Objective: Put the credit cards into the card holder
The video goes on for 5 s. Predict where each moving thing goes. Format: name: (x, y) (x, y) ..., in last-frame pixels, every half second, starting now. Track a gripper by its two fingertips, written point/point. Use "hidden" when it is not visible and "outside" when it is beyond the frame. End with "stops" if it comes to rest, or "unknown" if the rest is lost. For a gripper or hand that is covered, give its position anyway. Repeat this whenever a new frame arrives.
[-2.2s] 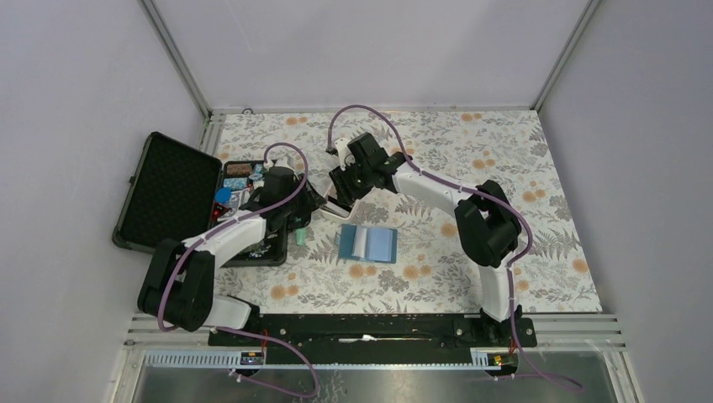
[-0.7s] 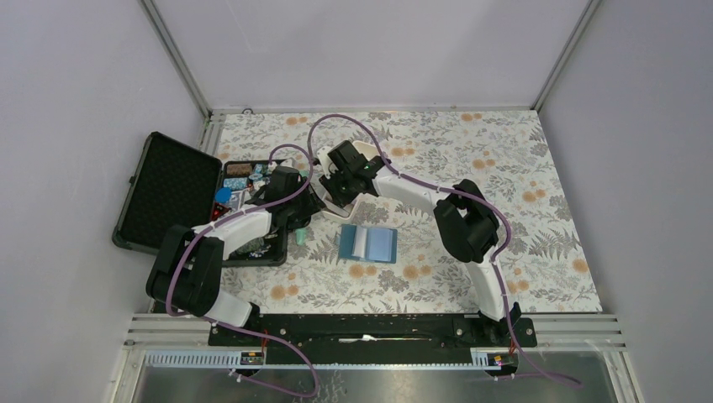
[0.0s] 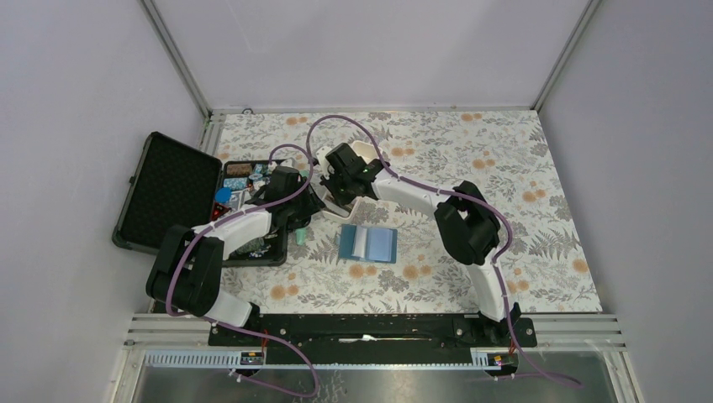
robot's left gripper: (317, 209)/(324, 206) (317, 209)/(323, 206) (316, 209)/(323, 205) (308, 197)/(322, 191) (307, 192)/(322, 184) (312, 192)/(326, 184) (315, 189)/(328, 180) (320, 191)/(333, 180) (322, 188)/(333, 177) (326, 192)/(335, 182) (328, 193)/(332, 188)
robot's right gripper: (338, 199)/(338, 199) (340, 197)/(340, 197) (339, 194)/(339, 194) (340, 194)/(340, 194) (341, 185)/(341, 185) (341, 190)/(341, 190) (340, 188)/(340, 188) (338, 181)/(338, 181) (339, 185)/(339, 185) (336, 189)/(336, 189) (335, 194)/(335, 194)

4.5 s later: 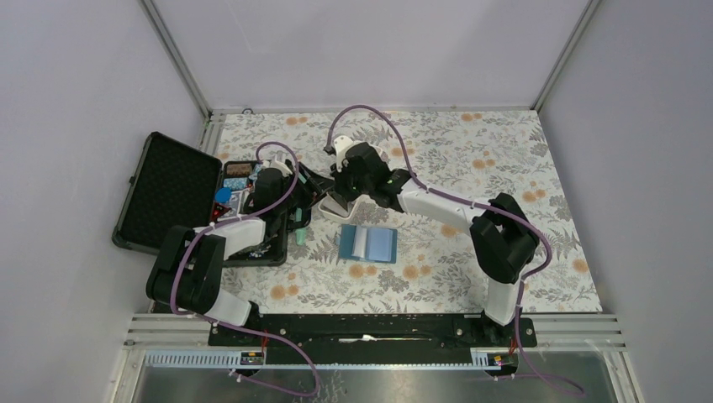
black credit card: (339, 198) (338, 201) (337, 203) (330, 203) (312, 202) (333, 229) (353, 246) (359, 244) (363, 240) stops
robot's left gripper: (326, 192)/(335, 182) (328, 193)/(332, 188) (329, 193)/(330, 193) (318, 193)/(319, 192) (302, 191)/(302, 191) (320, 214)/(321, 214) (349, 234)/(349, 234) (360, 226)/(361, 226) stops
robot's right gripper: (336, 189)/(336, 189) (335, 195)/(335, 195) (333, 197)/(333, 197) (338, 196)/(348, 189) (355, 196)/(376, 186) (368, 226)/(385, 216) (392, 242)/(408, 240) (395, 240)/(413, 239) (390, 245)/(403, 245) (389, 248)/(400, 248) (388, 248)/(398, 249)

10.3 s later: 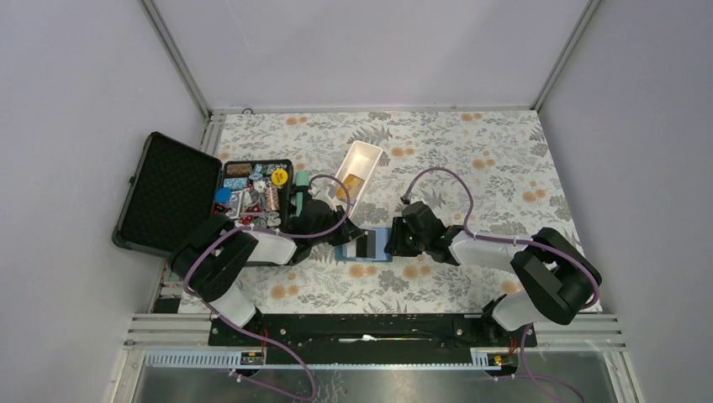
robot's left gripper: (360, 233)/(362, 232) (354, 236)/(364, 234) (355, 240)/(362, 239) (362, 241)/(367, 241) (366, 241)/(371, 241) (363, 242)/(370, 242) (368, 242)/(375, 242) (353, 230)/(368, 229) (335, 240)/(353, 238) (337, 243)/(350, 241) (343, 245)/(347, 244)

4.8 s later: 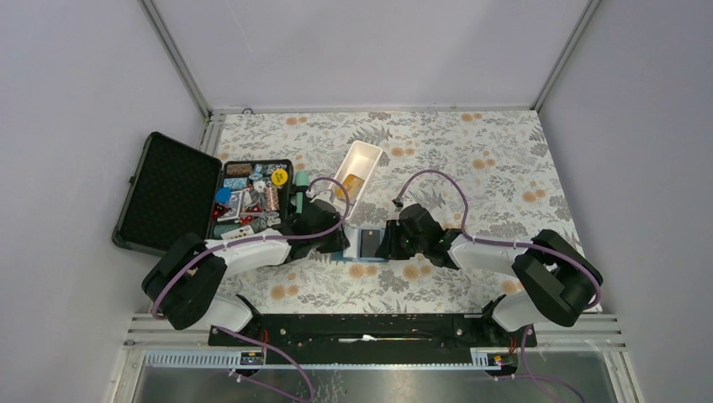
robot's left gripper: (341, 244)/(348, 243) (346, 245)/(347, 244) (349, 244)/(350, 244) (350, 244)/(350, 244) (345, 244)/(348, 243) (337, 238)/(342, 238) (329, 233)/(338, 231) (321, 219)/(332, 215) (311, 207)/(326, 200) (316, 207)/(327, 202) (319, 206)/(326, 202)
robot's right gripper: (376, 253)/(381, 253) (373, 251)/(375, 251) (362, 245)/(364, 245) (355, 246)/(357, 245) (349, 245)/(356, 244) (352, 240)/(363, 239) (362, 231)/(375, 229) (350, 222)/(366, 218) (335, 205)/(351, 197) (331, 211)/(344, 201) (330, 211)/(343, 201)

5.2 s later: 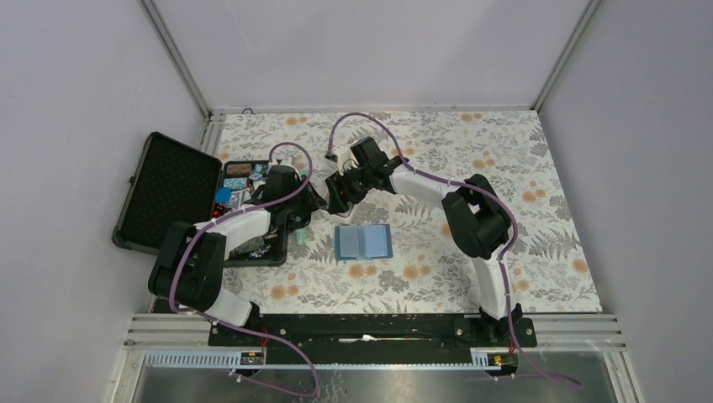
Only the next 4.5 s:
black credit card: hidden hidden hidden (338, 205) (349, 207) (363, 209) (378, 211) (375, 220) (371, 229) (368, 237)
robot's left gripper: (320, 205)/(325, 203) (321, 203)/(324, 202) (321, 203)/(324, 202) (321, 203)/(323, 202) (320, 204)/(324, 202) (310, 197)/(322, 191) (312, 211)/(327, 206) (329, 241)/(342, 236) (333, 245)/(342, 241) (336, 246)/(343, 243)
robot's right gripper: (330, 213)/(341, 202) (330, 218)/(340, 208) (331, 216)/(339, 207) (337, 209)/(338, 208) (341, 202)/(341, 202) (350, 182)/(350, 182) (384, 208)/(384, 208) (378, 229)/(378, 229) (375, 233)/(375, 233) (373, 236)/(373, 236)

